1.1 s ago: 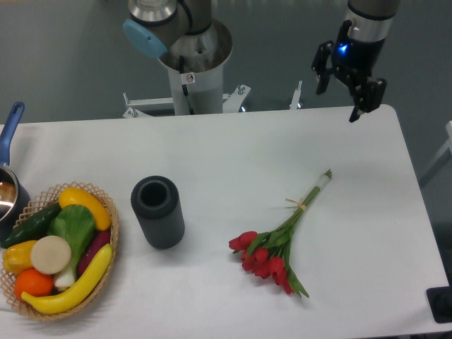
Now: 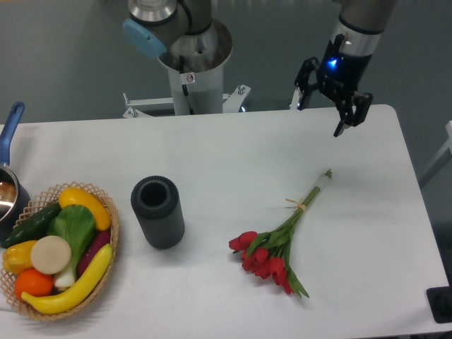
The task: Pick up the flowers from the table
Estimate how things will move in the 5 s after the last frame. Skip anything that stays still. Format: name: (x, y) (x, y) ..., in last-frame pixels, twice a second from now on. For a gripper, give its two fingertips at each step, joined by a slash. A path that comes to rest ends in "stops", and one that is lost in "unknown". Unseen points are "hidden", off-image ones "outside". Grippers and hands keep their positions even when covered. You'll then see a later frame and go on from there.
red tulip bouquet: (279, 242) (279, 242) (279, 242) (279, 242) (279, 242) (279, 242) (279, 242) (278, 242) (277, 242) (282, 238) (294, 226)
gripper: (336, 134)/(304, 110) (306, 164)/(274, 138) (295, 200)/(262, 177) (289, 218)/(259, 194) (302, 236)/(270, 213) (307, 246)/(275, 224) (297, 244)/(267, 221) (294, 247)/(264, 224) (288, 246)/(270, 232) (287, 243)/(276, 235) (306, 228)/(293, 221)

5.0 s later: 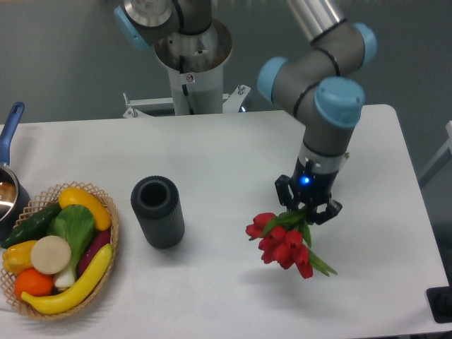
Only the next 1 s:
red tulip bouquet: (294, 226) (279, 211) (265, 195)
gripper: (306, 228)/(293, 221) (285, 222)/(269, 215) (269, 202)/(251, 194)

